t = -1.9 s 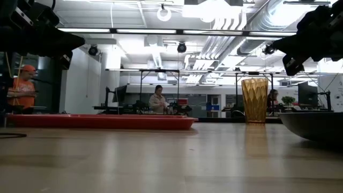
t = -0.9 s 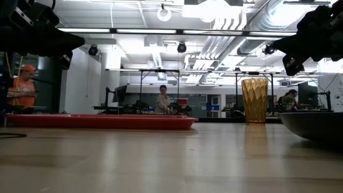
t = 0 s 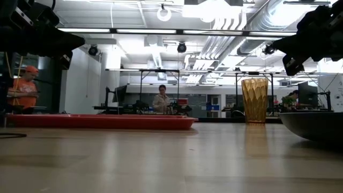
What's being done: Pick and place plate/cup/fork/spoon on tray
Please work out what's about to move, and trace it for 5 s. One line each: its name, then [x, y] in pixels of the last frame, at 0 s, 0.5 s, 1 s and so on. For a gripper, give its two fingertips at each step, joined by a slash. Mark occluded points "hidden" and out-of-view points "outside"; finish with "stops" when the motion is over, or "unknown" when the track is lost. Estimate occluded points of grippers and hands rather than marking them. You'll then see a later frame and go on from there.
amber textured cup: [255, 101] [255, 101] [255, 101] [255, 101] [255, 101] [255, 101] [255, 101] [255, 98] [245, 84] [202, 72] [180, 86]
robot's right gripper: [274, 47]/[274, 47] [274, 47]/[274, 47] [268, 21]/[268, 21] [267, 12]/[267, 20] [254, 33]/[265, 38] [259, 72]/[271, 72] [258, 88]/[270, 87] [263, 91]/[268, 91] [254, 71]/[254, 71] [208, 59]/[208, 59] [187, 76]/[187, 76]

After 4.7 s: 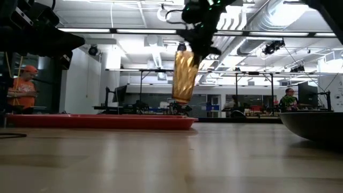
amber textured cup: [184, 77] [176, 91] [187, 95] [198, 99] [199, 95] [200, 97] [199, 99] stops
red tray: [102, 122] [102, 122] [119, 122] [136, 122] [149, 123] [154, 123] stops
robot's right gripper: [194, 68]/[194, 68] [185, 79]/[185, 79] [191, 85]/[191, 85] [207, 86]/[207, 86] [204, 81]/[204, 81] [207, 85]/[207, 85] [207, 88]/[207, 88] [205, 87]/[210, 88] [207, 65]/[215, 68] [232, 25]/[235, 32] outside/[232, 11]

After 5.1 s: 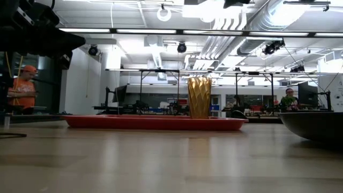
dark grey plate: [327, 127] [327, 127] [327, 127] [327, 127] [327, 127] [327, 127] [317, 128] [285, 58] [219, 42] [143, 88] [143, 111]
robot's left gripper: [85, 41]/[85, 41] [86, 21]/[86, 20] [104, 7]/outside outside [134, 7]/outside [136, 11]/outside [136, 11]/outside outside outside stops
robot's right gripper: outside/[225, 8] outside/[216, 3] [240, 5]/[242, 14] [297, 28]/[299, 46] [332, 101]/[328, 108] [335, 116]/[325, 121] [328, 122]/[326, 124] [315, 76]/[315, 76] [218, 49]/[218, 49] [187, 98]/[187, 98] [187, 113]/[187, 113]

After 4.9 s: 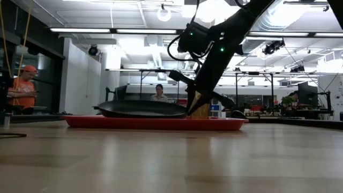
robot's left gripper: outside outside outside outside outside outside [122, 9]/outside outside outside outside outside
robot's right gripper: [187, 113]/[187, 113] [185, 112]/[190, 115] [195, 102]/[208, 107] [225, 57]/[233, 66] outside/[221, 5] outside outside/[220, 1] outside/[220, 5] outside/[220, 6] outside/[220, 10] outside/[220, 10]

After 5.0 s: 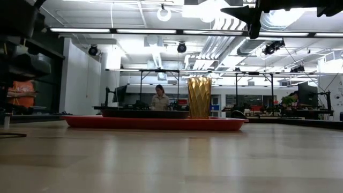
pink-handled utensil: hidden hidden hidden [163, 10] [166, 11] [177, 15] [197, 25] [226, 55] [228, 89] [222, 108] [222, 116]
robot's left gripper: outside [65, 19]/[64, 19] outside [174, 7]/[174, 7] [176, 7]/[176, 7] [176, 8]/[176, 8] [176, 20]/[175, 2] outside outside outside outside
robot's right gripper: outside/[220, 10] outside/[220, 6] outside/[203, 1] outside/[181, 14] outside/[171, 9] [173, 8]/[173, 9] [204, 13]/[204, 13] [237, 58]/[237, 58] [222, 78]/[222, 78] [215, 105]/[215, 105] [218, 117]/[218, 117]

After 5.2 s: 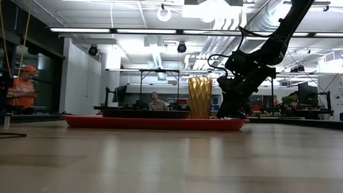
robot's left gripper: outside outside outside outside outside outside outside [69, 25]/[73, 2] outside outside outside
robot's right gripper: [218, 117]/[218, 117] [217, 116]/[220, 119] [224, 84]/[227, 88] [216, 10]/[215, 21] outside outside outside outside outside outside/[215, 2] outside/[216, 5]

